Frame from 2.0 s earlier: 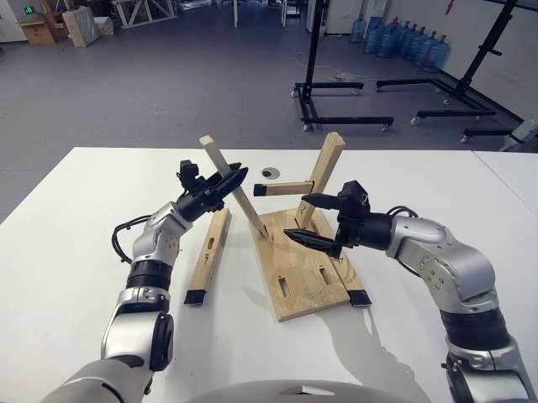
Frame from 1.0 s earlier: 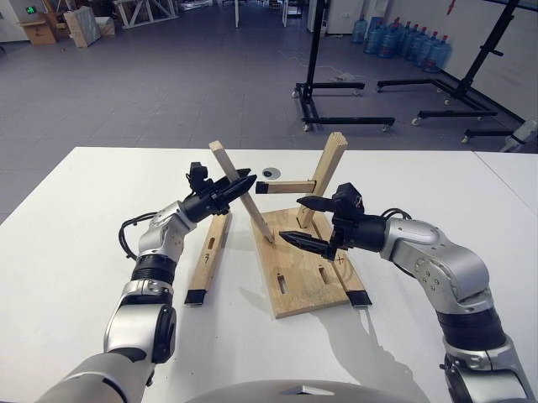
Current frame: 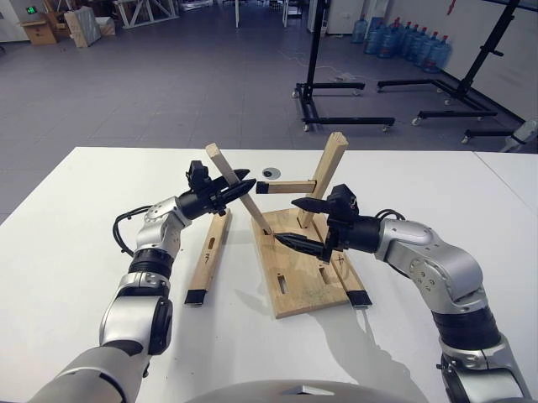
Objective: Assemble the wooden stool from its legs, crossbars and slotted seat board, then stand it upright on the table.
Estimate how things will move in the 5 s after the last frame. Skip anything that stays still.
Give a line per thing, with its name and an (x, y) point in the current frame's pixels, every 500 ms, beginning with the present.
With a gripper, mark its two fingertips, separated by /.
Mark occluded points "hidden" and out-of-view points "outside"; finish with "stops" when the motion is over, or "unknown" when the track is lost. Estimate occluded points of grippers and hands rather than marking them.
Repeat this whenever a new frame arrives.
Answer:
slotted wooden seat board: (296, 260) (302, 265) (304, 267) (302, 268) (302, 270) (302, 270) (302, 270) (305, 271) (306, 274) stops
wooden leg marked 1: (241, 191) (242, 194) (245, 194) (250, 192) (251, 193) (252, 194) (254, 194) (257, 195) (260, 197) (262, 199) (263, 201)
wooden leg marked 2: (321, 180) (325, 181) (326, 182) (325, 184) (321, 183) (321, 183) (322, 183) (326, 184) (329, 187) (332, 189) (332, 191)
short wooden crossbar: (286, 187) (289, 190) (290, 191) (289, 192) (286, 192) (286, 192) (288, 192) (291, 194) (294, 198) (296, 200) (297, 202)
left gripper: (256, 180)/(250, 170) (258, 187)/(253, 176) (261, 189)/(256, 178) (269, 192)/(264, 179) (270, 192)/(265, 180) (271, 192)/(267, 181) (272, 192)/(268, 181) (276, 194)/(271, 183) (279, 197)/(274, 186) (282, 201)/(277, 188) (283, 204)/(278, 192)
right gripper: (274, 235)/(291, 201) (272, 237)/(289, 203) (271, 238)/(288, 204) (267, 239)/(285, 205) (266, 239)/(283, 203) (266, 179)/(291, 133) (270, 152)/(297, 103) (274, 157)/(302, 111) (281, 164)/(308, 118) (287, 129)/(324, 73) (285, 123)/(322, 67)

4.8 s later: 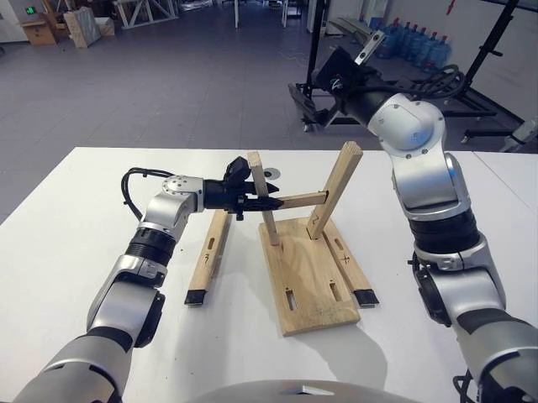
short wooden crossbar: hidden hidden hidden (166, 225) (164, 226) (162, 226) (162, 226) (190, 35) (252, 75) (261, 85) (261, 82)
left gripper: (284, 202)/(279, 190) (282, 207)/(277, 195) (264, 222)/(252, 199) (174, 203)/(134, 206) (173, 222)/(140, 223) (171, 235)/(145, 233) (166, 233)/(153, 231) (190, 60)/(167, 52) (251, 94)/(233, 84) (261, 104)/(244, 94) (261, 102)/(244, 92)
right gripper: (289, 84)/(336, 18) (278, 182)/(300, 141) (276, 180)/(298, 139) (304, 40)/(357, 0) (338, 36)/(390, 10) (357, 33)/(411, 17) (350, 34)/(408, 18) (353, 70)/(339, 36) (277, 65)/(273, 15) (264, 65)/(257, 26) (262, 59)/(258, 45)

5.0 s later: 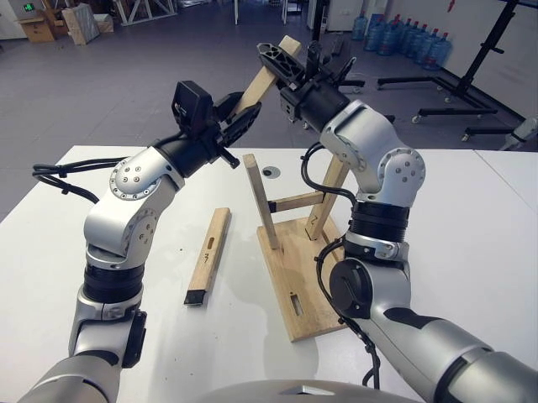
short wooden crossbar: (261, 82) (262, 82) (296, 132) (331, 181) (358, 221) (357, 220) (356, 220) (351, 225) stops
left gripper: (261, 102)/(244, 92) (265, 112)/(236, 98) (216, 128)/(188, 127) (166, 145)/(140, 156) (128, 158)/(102, 179) (133, 157)/(106, 177) (139, 156)/(111, 176) (140, 155)/(113, 175) (144, 156)/(115, 175) (144, 156)/(115, 175) (148, 159)/(119, 176)
right gripper: (262, 59)/(258, 45) (263, 61)/(258, 49) (296, 111)/(297, 104) (329, 160)/(336, 158) (355, 200)/(367, 202) (353, 200)/(365, 202) (351, 200)/(362, 201) (340, 207)/(350, 206) (335, 206)/(361, 202) (373, 117)/(398, 118) (367, 134)/(390, 125)

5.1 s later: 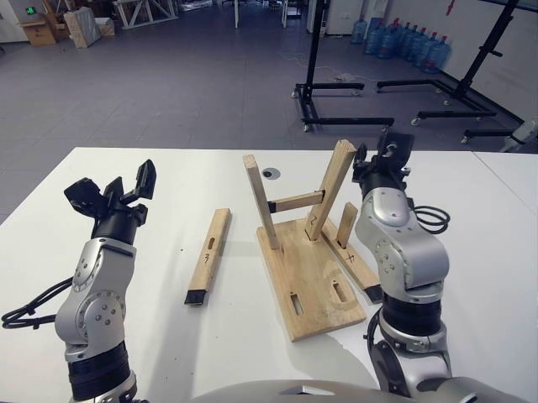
short wooden crossbar: (346, 224) (347, 224) (347, 224) (350, 224) (348, 225) (345, 225) (345, 225) (347, 225) (417, 157) (398, 114) (310, 118)
wooden leg marked 4: (349, 255) (348, 255) (348, 255) (349, 255) (348, 256) (346, 256) (347, 256) (350, 254) (390, 187) (347, 150) (253, 159)
left gripper: (150, 160)/(120, 176) (152, 160)/(122, 176) (154, 160)/(124, 176) (154, 160)/(125, 176) (173, 191)/(138, 206) (191, 221)/(151, 235) (192, 219)/(153, 234) (195, 219)/(156, 234) (186, 181)/(154, 190) (210, 139)/(197, 152) (251, 117)/(257, 139)
right gripper: (363, 144)/(385, 132) (363, 138)/(384, 128) (362, 132)/(382, 124) (394, 95)/(419, 98) (381, 168)/(406, 165) (350, 261)/(375, 246) (342, 268)/(366, 251) (345, 267)/(365, 253) (387, 203)/(409, 199) (356, 178)/(375, 172) (278, 199)/(290, 185)

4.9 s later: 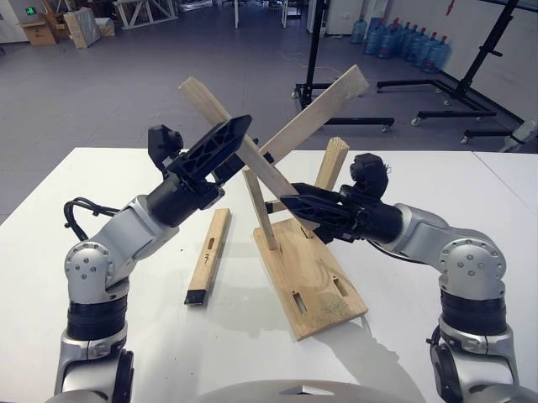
slotted wooden seat board: (307, 275) (307, 275) (307, 275) (307, 275) (307, 275) (299, 274) (288, 273) (288, 272) (288, 272) (287, 270) (287, 264)
wooden leg marked 1: (258, 202) (258, 202) (258, 202) (258, 203) (258, 203) (257, 199) (255, 194) (252, 193) (252, 193) (253, 191) (256, 187)
short wooden crossbar: (312, 117) (303, 123) (298, 136) (296, 159) (295, 183) (294, 194) (293, 201) (300, 224) (304, 238) (305, 249) (304, 256)
wooden leg marked 4: (254, 158) (249, 164) (245, 171) (243, 182) (242, 193) (239, 200) (235, 207) (255, 226) (257, 238) (258, 247) (257, 252)
left gripper: (250, 116)/(257, 139) (252, 120)/(257, 139) (255, 130)/(256, 143) (262, 150)/(256, 153) (269, 170)/(256, 163) (267, 181)/(256, 170) (263, 189)/(256, 175) (281, 217)/(271, 200) (284, 230)/(275, 212) (285, 243)/(277, 224) (283, 257)/(277, 234)
right gripper: (280, 198)/(292, 184) (273, 201)/(285, 189) (287, 212)/(299, 196) (334, 236)/(344, 208) (381, 259)/(389, 219) (371, 277)/(377, 236) (346, 294)/(351, 254) (335, 288)/(344, 251) (331, 289)/(340, 252) (328, 291)/(337, 253) (326, 294)/(335, 253)

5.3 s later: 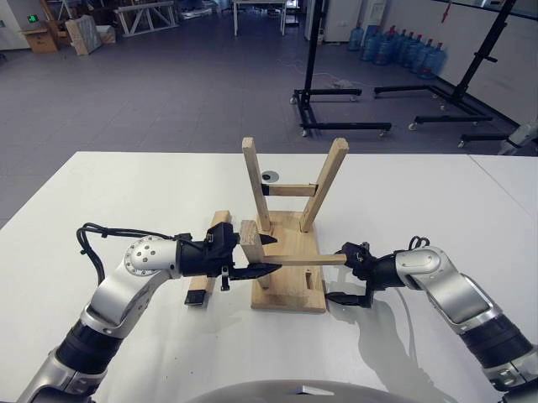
slotted wooden seat board: (287, 261) (286, 261) (277, 265) stops
wooden leg marked 1: (257, 185) (256, 185) (244, 187) stops
wooden leg marked 2: (324, 185) (322, 185) (312, 186) stops
short wooden crossbar: (289, 190) (288, 190) (277, 193) stops
short wooden crossbar: (303, 260) (303, 258) (293, 266) (287, 267) stops
wooden leg marked 4: (256, 254) (256, 252) (243, 261) (235, 264) stops
wooden leg marked 3: (208, 256) (208, 256) (208, 256) (208, 256) (208, 256) (207, 255) (191, 240) (207, 157) (265, 70) (284, 88) (295, 99)
left gripper: (282, 265)/(277, 240) (280, 265)/(277, 241) (258, 297)/(245, 266) (225, 282)/(207, 246) (215, 259)/(182, 250) (214, 270)/(191, 263) (196, 252)/(177, 247) (208, 177)/(189, 175) (260, 105)/(241, 106) (274, 134)/(256, 130) (283, 152)/(266, 145)
right gripper: (324, 296)/(335, 254) (324, 295)/(335, 254) (314, 299)/(323, 258) (318, 288)/(330, 250) (338, 249)/(360, 220) (331, 243)/(356, 216) (333, 239)/(359, 215) (322, 165)/(341, 141) (292, 62)/(302, 34) (281, 59)/(295, 24) (275, 56)/(290, 18)

